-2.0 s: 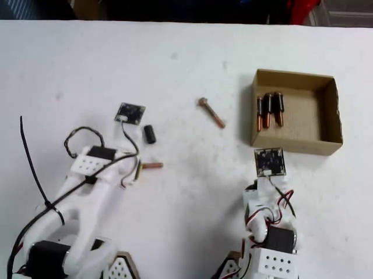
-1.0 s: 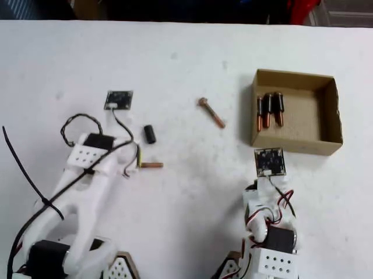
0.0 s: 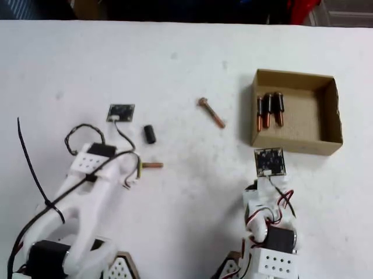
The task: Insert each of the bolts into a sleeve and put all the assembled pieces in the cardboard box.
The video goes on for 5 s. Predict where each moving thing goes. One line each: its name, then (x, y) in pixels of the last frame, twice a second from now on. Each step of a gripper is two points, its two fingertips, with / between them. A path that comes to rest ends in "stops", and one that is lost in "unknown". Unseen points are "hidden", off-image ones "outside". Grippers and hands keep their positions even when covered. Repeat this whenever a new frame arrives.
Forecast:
copper bolt: (145, 166) (145, 166) (145, 166) (145, 159) (145, 159) (145, 159) (145, 159) (145, 159) (143, 160) (138, 161) (130, 162)
left gripper: (126, 164)/(137, 165) (126, 161)/(138, 162) (129, 165)/(140, 166) (127, 156)/(139, 155) (125, 154)/(136, 151) (124, 154)/(142, 145) (125, 155)/(150, 138) (125, 156)/(149, 140) (128, 157)/(144, 146) (128, 156)/(136, 151) (123, 154)/(132, 151)

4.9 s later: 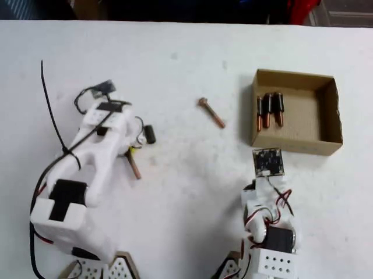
copper bolt: (132, 162) (122, 163) (113, 164) (104, 169) (108, 158) (115, 141) (118, 143) (119, 151) (113, 136) (109, 122) (114, 110)
black sleeve: hidden hidden hidden (215, 157) (216, 151) (217, 147) (203, 138) (179, 136) (164, 137) (153, 139) (154, 144)
left gripper: (125, 154)/(133, 151) (118, 152)/(127, 151) (111, 151)/(121, 151) (103, 152)/(113, 154) (104, 145)/(115, 147) (110, 133)/(121, 134) (113, 135)/(124, 135) (114, 144)/(124, 144) (106, 129)/(118, 129) (100, 115)/(114, 115) (106, 105)/(119, 105)
right gripper: (251, 184)/(261, 183) (236, 175)/(246, 172) (220, 165)/(232, 161) (207, 156)/(219, 151) (207, 149)/(220, 144) (207, 144)/(221, 138) (194, 137)/(207, 130) (171, 138)/(182, 132) (157, 138)/(168, 131) (146, 139)/(157, 132) (146, 143)/(158, 135)

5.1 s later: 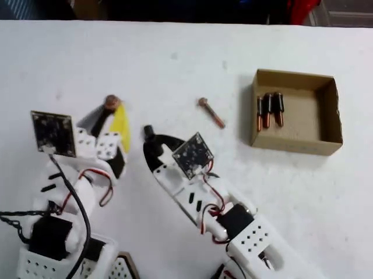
copper bolt: (115, 108) (137, 107) (144, 107) (156, 107) (159, 107) (161, 110) (165, 119) (170, 130) (176, 137) (192, 134) (209, 131)
black sleeve: (154, 145) (156, 149) (161, 148) (167, 146) (169, 145) (173, 143) (174, 142) (175, 141) (176, 138) (192, 136) (209, 133)
left gripper: (107, 103)/(121, 103) (129, 102)/(145, 103) (136, 102)/(152, 104) (148, 102)/(164, 103) (152, 101)/(168, 103) (153, 103)/(170, 105) (158, 113)/(173, 115) (163, 125)/(177, 127) (160, 121)/(202, 136) (129, 129)/(157, 138) (98, 137)/(113, 140)
right gripper: (146, 144)/(159, 136) (148, 147)/(160, 140) (153, 145)/(165, 138) (159, 143)/(171, 136) (161, 142)/(173, 135) (164, 140)/(176, 133) (166, 139)/(178, 132) (167, 138)/(180, 131) (168, 137)/(182, 130) (185, 133)/(199, 128) (202, 130)/(216, 126)

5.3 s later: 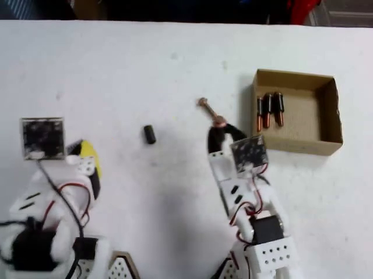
copper bolt: (219, 129) (262, 126) (265, 117) hidden (291, 110) (289, 110) stops
black sleeve: (219, 132) (262, 128) (264, 118) hidden hidden hidden hidden hidden (288, 104) stops
left gripper: (79, 141)/(87, 141) (93, 156)/(102, 156) (89, 160)/(97, 160) (98, 169)/(106, 170) (101, 175)/(109, 177) (103, 178)/(111, 180) (103, 180)/(111, 181) (96, 180)/(104, 181) (89, 181)/(97, 181) (82, 181)/(90, 180) (78, 181)/(86, 180)
right gripper: (212, 128)/(226, 124) (254, 124)/(270, 124) (256, 115)/(272, 114) (272, 93)/(284, 92) (284, 101)/(295, 102) (285, 103)/(297, 105) (274, 103)/(288, 103) (232, 99)/(245, 97) (189, 96)/(202, 90) (164, 109)/(178, 102) (146, 123)/(161, 115)

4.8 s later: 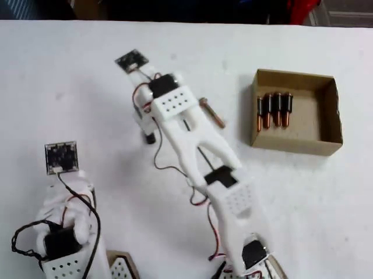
black sleeve: (150, 134) (150, 134) hidden hidden (151, 135) hidden hidden hidden (207, 155) hidden hidden
left gripper: (78, 181)/(86, 180) (78, 181)/(86, 180) (78, 181)/(86, 180) (78, 181)/(86, 180) (78, 181)/(86, 180) (78, 181)/(86, 179) (78, 180)/(86, 179) (79, 180)/(87, 179) (82, 180)/(90, 179) (84, 180)/(92, 179) (85, 179)/(93, 178)
right gripper: (148, 117)/(163, 109) (140, 117)/(156, 109) (133, 128)/(149, 119) (139, 132)/(152, 125) (144, 136)/(155, 130) (155, 131)/(166, 125) (169, 120)/(182, 114) (184, 109)/(198, 102) (195, 144)/(209, 136) (209, 160)/(223, 153) (224, 163)/(236, 159)

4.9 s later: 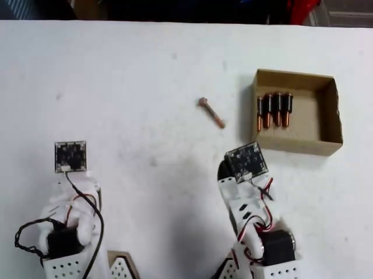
left gripper: (85, 180)/(93, 179) (87, 175)/(95, 175) (89, 167)/(97, 168) (116, 150)/(125, 152) (151, 134)/(159, 137) (178, 123)/(186, 127) (194, 116)/(210, 124) (200, 111)/(220, 113) (201, 110)/(222, 108) stops
right gripper: (223, 163)/(235, 158) (229, 164)/(241, 161) (238, 168)/(249, 165) (243, 169)/(254, 168) stops

